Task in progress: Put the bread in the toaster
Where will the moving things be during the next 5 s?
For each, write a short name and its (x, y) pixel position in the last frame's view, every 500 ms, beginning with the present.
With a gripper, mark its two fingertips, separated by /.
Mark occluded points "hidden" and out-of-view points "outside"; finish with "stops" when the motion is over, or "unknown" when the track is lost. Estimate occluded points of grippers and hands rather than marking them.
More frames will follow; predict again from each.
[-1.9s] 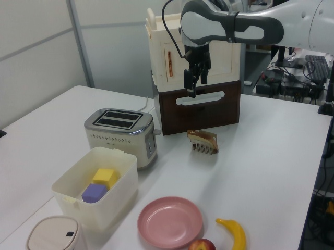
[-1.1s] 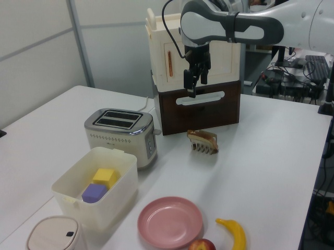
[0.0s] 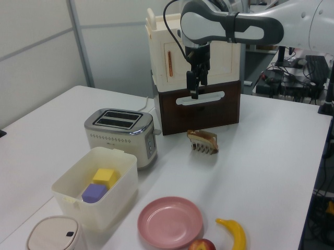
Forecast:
gripper: (204, 85)/(195, 98) (204, 86)/(195, 98) (207, 89)/(199, 102) (205, 105)/(196, 118) (203, 115)/(195, 129) (206, 119)/(198, 132) (206, 128)/(204, 132) (206, 127)/(204, 132) (206, 121)/(199, 136) (207, 126)/(202, 139) (205, 133)/(205, 135)

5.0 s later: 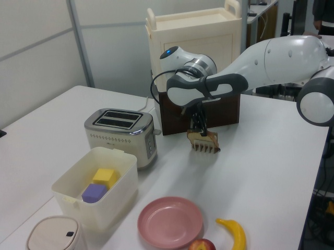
slice of bread: (203, 141) (198, 128) (193, 114) (167, 98) (143, 85) (128, 87) (126, 95) (127, 102) (128, 106) (130, 107) (131, 106)
gripper: (205, 133)/(205, 135) (203, 121)/(202, 123) (199, 106)/(198, 108) (175, 93)/(174, 95) (151, 83)/(149, 84) (135, 86)/(133, 86) (134, 95)/(132, 95) (136, 101)/(134, 101) (140, 110)/(138, 110) (141, 111)/(139, 111) (146, 108)/(138, 111)

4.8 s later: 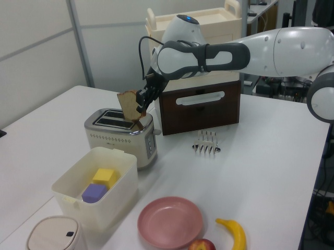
slice of bread: (131, 106) (131, 105) (131, 105) (130, 104) (133, 105) (133, 105) (132, 104) (131, 106) (121, 114) stops
gripper: (143, 109)/(139, 111) (146, 106)/(137, 109) (142, 107)/(140, 108) (141, 105)/(139, 105) (144, 108)/(143, 108) (145, 107)/(143, 108) (144, 105)/(142, 106) (147, 105)/(139, 108) (147, 104)/(139, 107) (153, 96)/(140, 102) (181, 93)/(168, 102)

